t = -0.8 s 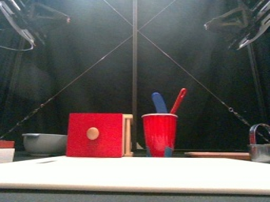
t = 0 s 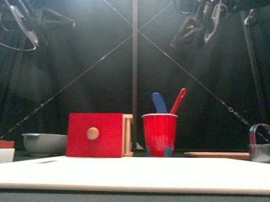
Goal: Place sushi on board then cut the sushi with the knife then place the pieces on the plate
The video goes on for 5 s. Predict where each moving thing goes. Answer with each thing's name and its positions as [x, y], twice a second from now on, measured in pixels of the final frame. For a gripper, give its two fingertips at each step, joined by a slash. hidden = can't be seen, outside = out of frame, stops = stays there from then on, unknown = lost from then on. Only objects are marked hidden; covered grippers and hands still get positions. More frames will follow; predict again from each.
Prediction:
left gripper: [75, 23]/[74, 26] [74, 37]/[73, 40] [74, 43]/[73, 47] [73, 46]/[72, 49] [72, 54]/[70, 57] [71, 64]/[70, 67] [71, 65]/[70, 68] [71, 65]/[69, 68] [70, 66]/[69, 69] stops
right gripper: [173, 46]/[171, 45] [174, 62]/[171, 61] [154, 76]/[149, 72] [124, 89]/[116, 83] [110, 104]/[100, 98] [107, 115]/[97, 111] [102, 120]/[92, 115] [99, 120]/[89, 115] [100, 120]/[91, 116] [108, 120]/[97, 115] [107, 117]/[97, 113]

